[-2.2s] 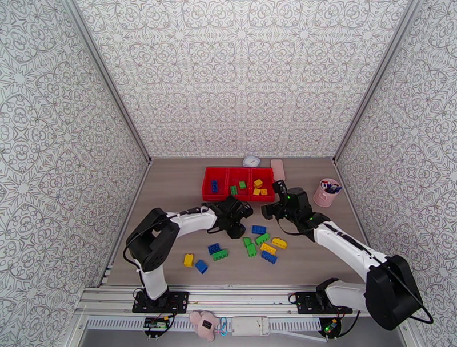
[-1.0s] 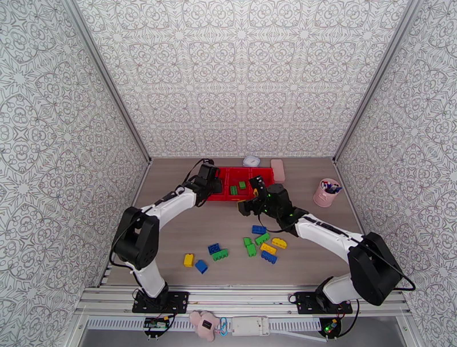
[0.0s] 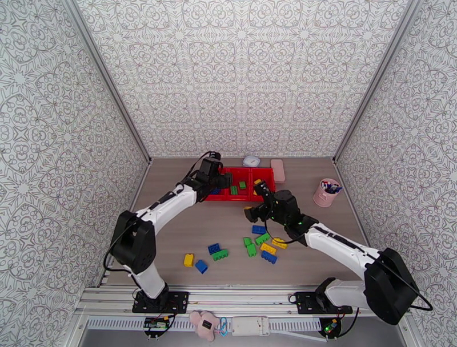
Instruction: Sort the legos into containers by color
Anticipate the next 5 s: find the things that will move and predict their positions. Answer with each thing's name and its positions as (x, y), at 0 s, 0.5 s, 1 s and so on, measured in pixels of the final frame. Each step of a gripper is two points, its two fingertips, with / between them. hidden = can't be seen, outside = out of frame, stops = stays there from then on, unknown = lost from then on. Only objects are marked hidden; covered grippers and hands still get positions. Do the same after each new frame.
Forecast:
long green lego brick: (262, 238) (262, 238) (262, 238) hidden hidden hidden hidden (241, 188) stops
left gripper: (223, 175)/(231, 181) (228, 191)/(234, 208) (234, 207)/(238, 234) (234, 213)/(239, 241) (235, 220)/(240, 247) (234, 224)/(240, 251) (229, 220)/(238, 245) (224, 216)/(235, 239) (208, 222)/(221, 238) (189, 230)/(203, 238) (187, 249)/(198, 253)
right gripper: (257, 186)/(246, 210) (256, 206)/(250, 223) (254, 225)/(254, 236) (254, 225)/(255, 236) (254, 224)/(255, 235) (252, 220)/(254, 231) (243, 200)/(244, 209) (235, 180)/(234, 188) (235, 177)/(232, 192) (239, 178)/(231, 202) (243, 186)/(235, 210)

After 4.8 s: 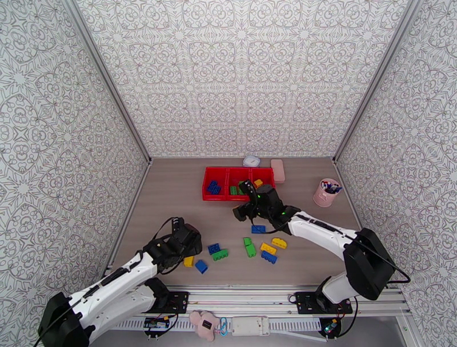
yellow lego brick: (189, 260) (189, 260) (189, 261) hidden hidden hidden hidden hidden (266, 186) stops
left gripper: (187, 243)/(199, 249) (186, 258)/(196, 258) (185, 261)/(194, 261) (186, 255)/(196, 255) (210, 220)/(217, 223) (238, 190)/(244, 195) (246, 181)/(253, 186) (248, 176)/(257, 183) (251, 171)/(261, 179) (243, 187)/(253, 201) (235, 203)/(244, 223)
right gripper: (242, 186)/(235, 210) (243, 186)/(236, 211) (246, 186)/(238, 211) (252, 189)/(242, 213) (265, 193)/(251, 216) (276, 195)/(260, 215) (279, 196)/(262, 216) (280, 198)/(264, 218) (281, 200)/(265, 219) (271, 208)/(260, 224) (261, 217)/(254, 228)

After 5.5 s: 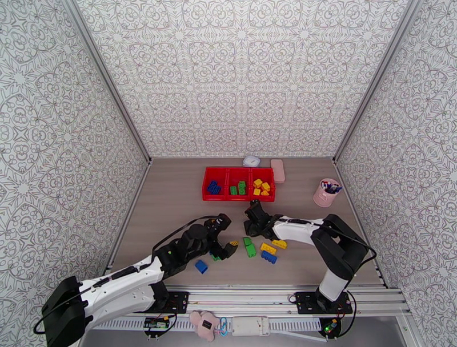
left gripper: (227, 219)/(236, 244) (225, 219)/(235, 244) (223, 218)/(234, 243) (219, 218)/(231, 241) (217, 218)/(230, 241) (213, 218)/(226, 240) (206, 219)/(220, 238) (207, 239)/(218, 245) (210, 246)/(220, 247) (214, 249)/(222, 248) (212, 237)/(220, 237)
right gripper: (251, 226)/(249, 233) (253, 225)/(251, 232) (244, 214)/(242, 221) (227, 193)/(224, 200) (216, 178)/(213, 185) (216, 168)/(210, 178) (231, 165)/(221, 184) (250, 182)/(239, 203) (255, 187)/(243, 208) stops

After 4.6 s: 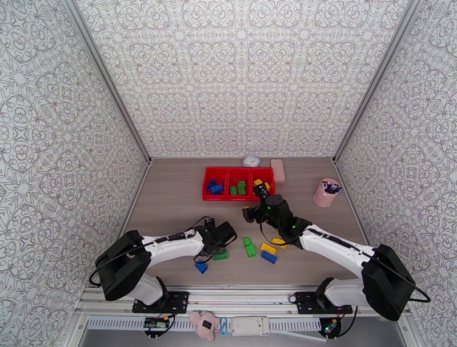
long green lego brick: (220, 255) (220, 255) (220, 255) (220, 255) (220, 255) (220, 255) (220, 255) (220, 255) (227, 242) (236, 225) (245, 197)
left gripper: (214, 249)/(223, 248) (211, 234)/(220, 235) (210, 206)/(218, 208) (214, 183)/(221, 186) (216, 172)/(224, 177) (204, 174)/(212, 183) (194, 180)/(203, 189) (191, 182)/(200, 192) (189, 186)/(202, 198) (188, 189)/(206, 206) (204, 199)/(220, 220)
right gripper: (256, 189)/(244, 210) (255, 191)/(243, 212) (253, 193)/(241, 215) (251, 194)/(241, 217) (245, 200)/(238, 224) (223, 224)/(228, 248) (211, 243)/(221, 262) (212, 251)/(220, 262) (222, 238)/(226, 247) (233, 221)/(234, 229) (245, 193)/(242, 202)

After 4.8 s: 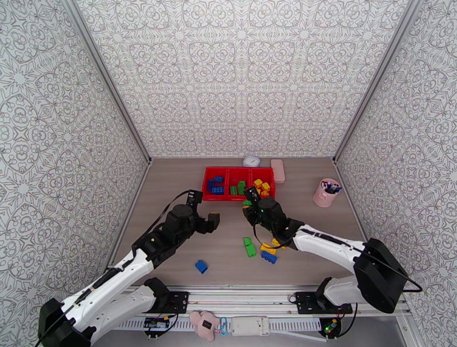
long green lego brick: (248, 204) (241, 186) hidden (236, 182) stops
left gripper: (201, 196)/(217, 217) (208, 203)/(223, 225) (212, 206)/(226, 228) (209, 209)/(223, 232) (202, 229)/(217, 245) (202, 260)/(214, 261) (200, 266)/(210, 266) (200, 261)/(210, 262) (201, 250)/(210, 251) (206, 209)/(214, 211) (213, 188)/(220, 190)
right gripper: (247, 200)/(245, 208) (241, 183)/(239, 192) (236, 173)/(233, 182) (239, 164)/(233, 180) (244, 169)/(234, 189) (246, 176)/(237, 196) (246, 176)/(237, 197) (247, 179)/(237, 200) (246, 183)/(236, 204) (242, 192)/(232, 216) (241, 195)/(231, 217)

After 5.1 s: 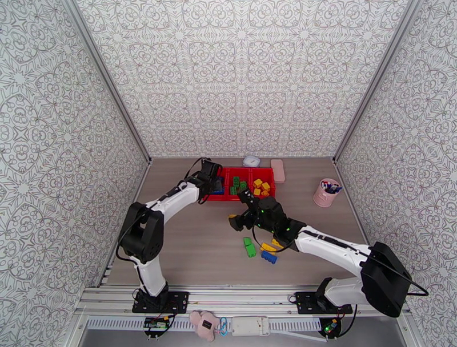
green lego brick: (251, 251) (251, 251) (251, 251) hidden hidden hidden hidden hidden hidden hidden (237, 190)
left gripper: (214, 186)/(221, 188) (218, 177)/(226, 181) (210, 180)/(225, 197) (207, 187)/(222, 206) (204, 194)/(219, 215) (202, 200)/(217, 222) (204, 202)/(219, 224) (208, 205)/(223, 228) (213, 208)/(227, 232) (217, 209)/(230, 233) (218, 211)/(231, 235)
right gripper: (241, 195)/(231, 217) (245, 195)/(234, 217) (248, 202)/(238, 224) (247, 218)/(241, 235) (246, 233)/(244, 247) (244, 247)/(246, 256) (244, 241)/(245, 250) (242, 222)/(243, 230) (242, 198)/(241, 206) (239, 184)/(238, 191) (236, 176)/(233, 184)

